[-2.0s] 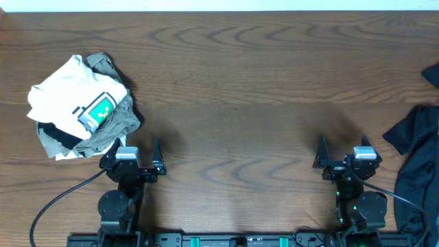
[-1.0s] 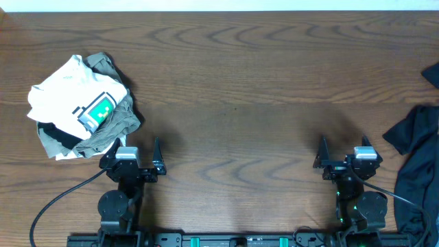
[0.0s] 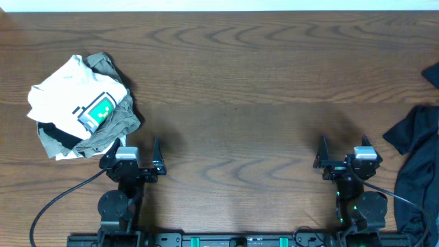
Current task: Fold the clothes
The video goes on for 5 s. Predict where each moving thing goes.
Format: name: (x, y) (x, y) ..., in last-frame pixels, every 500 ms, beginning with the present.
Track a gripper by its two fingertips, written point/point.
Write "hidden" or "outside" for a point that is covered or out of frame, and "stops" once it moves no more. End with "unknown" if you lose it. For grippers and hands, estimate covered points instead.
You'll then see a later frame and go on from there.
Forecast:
black leggings with red-trimmed waistband: (420, 161) (420, 161) (420, 161) (420, 161) (420, 161) (420, 161) (420, 161) (410, 157) (386, 148) (361, 139) (346, 133)
robot's left gripper: (120, 140)/(157, 140) (120, 140)/(157, 140) (127, 145)/(161, 143) (129, 137)/(163, 134) (139, 131)/(172, 129) (142, 133)/(174, 130) (144, 134)/(176, 131) (144, 133)/(175, 130) (144, 133)/(175, 130) (144, 133)/(176, 130) (143, 122)/(175, 120)
robot's right gripper: (323, 137)/(362, 137) (319, 138)/(357, 137) (309, 146)/(342, 146) (317, 133)/(352, 137) (349, 110)/(384, 124) (378, 117)/(404, 134) (383, 132)/(399, 143) (364, 119)/(364, 119) (273, 59)/(273, 59) (214, 69)/(220, 66) (270, 85)/(295, 80)

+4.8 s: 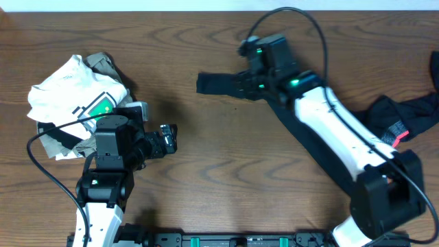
black leggings with red-trimmed waistband: (346, 133) (345, 133) (345, 133) (344, 134) (331, 137) (321, 139) (320, 139) (320, 139) (314, 137) (300, 133) (288, 129)
robot's left gripper: (144, 131)/(176, 128) (156, 108)/(186, 106) (188, 90)/(215, 88) (204, 93)/(205, 93) (161, 104)/(162, 104) (155, 117)/(156, 117) (148, 127)/(150, 126) (138, 130)/(158, 122) stops
robot's right gripper: (234, 80)/(255, 72) (308, 105)/(335, 110) (311, 136)/(337, 142) (311, 137)/(337, 144) (315, 136)/(341, 144) (322, 136)/(349, 145) (349, 86)/(375, 101) (386, 73)/(411, 90) (400, 87)/(413, 96) (358, 45)/(358, 45) (249, 85)/(250, 84)

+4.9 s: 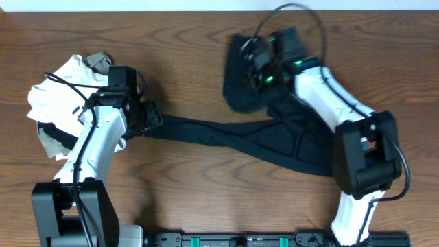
black leggings with red-trimmed waistband: (288, 129) (285, 128) (284, 128) (284, 128) (284, 128) (283, 129) (278, 132) (281, 136) (275, 136) (268, 135) (266, 136)
robot's left gripper: (137, 129)/(158, 121) (145, 111)/(167, 103) (182, 94)/(210, 92) (207, 92)/(230, 89) (231, 97)/(239, 94) (210, 90)/(210, 90) (174, 75)/(174, 74) (178, 110)/(178, 109) (174, 92)/(174, 92) (178, 100)/(179, 100) (177, 104)/(178, 103)
robot's right gripper: (243, 80)/(243, 80) (318, 103)/(320, 103) (324, 128)/(326, 129) (321, 139)/(323, 139) (321, 139)/(323, 139) (325, 140)/(327, 140) (336, 145)/(337, 146) (341, 147)/(342, 147) (331, 129)/(340, 132) (297, 101)/(316, 100) (264, 103)/(285, 98)

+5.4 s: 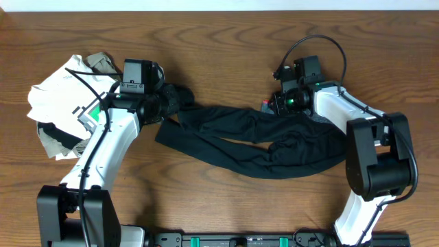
black leggings with red-trimmed waistband: (265, 137) (265, 137) (265, 137) (265, 137) (274, 137) (294, 136) (303, 134) (305, 134) (306, 134) (308, 135) (314, 137)
robot's left gripper: (177, 104)/(178, 103) (177, 104)/(178, 103) (177, 104)/(178, 103) (177, 104)/(178, 104) (174, 97)/(177, 96) (172, 92)/(175, 91) (171, 98)/(174, 96) (171, 95)/(185, 92) (174, 97)/(184, 95) (177, 95)/(178, 95) (159, 93)/(160, 92)
robot's right gripper: (269, 105)/(276, 104) (259, 107)/(276, 103) (255, 108)/(275, 106) (270, 110)/(270, 110) (325, 95)/(325, 95) (376, 98)/(376, 98) (400, 81)/(403, 84) (371, 113)/(385, 120) (348, 141)/(362, 149) (355, 150)/(368, 159) (366, 154)/(378, 165)

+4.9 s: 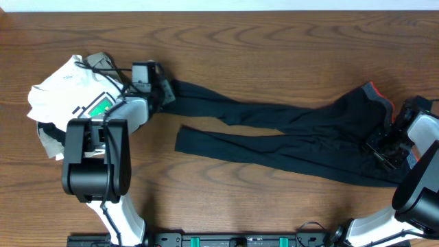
black leggings with red-trimmed waistband: (314, 137) (316, 137) (316, 137) (316, 137) (316, 137) (315, 138) (311, 138) (306, 138) (302, 138) stops
robot's left gripper: (164, 93)/(165, 93) (165, 93)/(167, 92) (168, 119)/(181, 114) (170, 136)/(188, 132) (172, 134)/(190, 131) (184, 138)/(184, 138) (150, 134)/(151, 133) (142, 148)/(143, 148) (143, 154)/(144, 154) (140, 147)/(142, 146) (153, 123)/(154, 123)
robot's right gripper: (365, 154)/(377, 164) (365, 155)/(377, 166) (359, 144)/(373, 156) (369, 146)/(388, 162) (366, 151)/(384, 167) (369, 153)/(387, 168) (377, 161)/(395, 179) (372, 176)/(388, 196) (375, 185)/(379, 190) (375, 185)/(380, 193) (359, 181)/(368, 194)

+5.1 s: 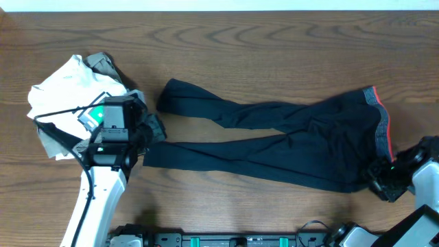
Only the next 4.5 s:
robot's left gripper: (158, 124)/(159, 123) (205, 130)/(206, 130) (213, 138)/(215, 138) (217, 139)/(218, 140) (224, 149)/(225, 149) (215, 181)/(216, 181) (203, 199)/(203, 199) (195, 183)/(201, 181) (186, 183)/(198, 178) (184, 181)/(198, 174)
robot's right gripper: (360, 174)/(370, 188) (368, 172)/(378, 186) (361, 171)/(371, 185) (375, 157)/(386, 171) (365, 168)/(376, 181) stops

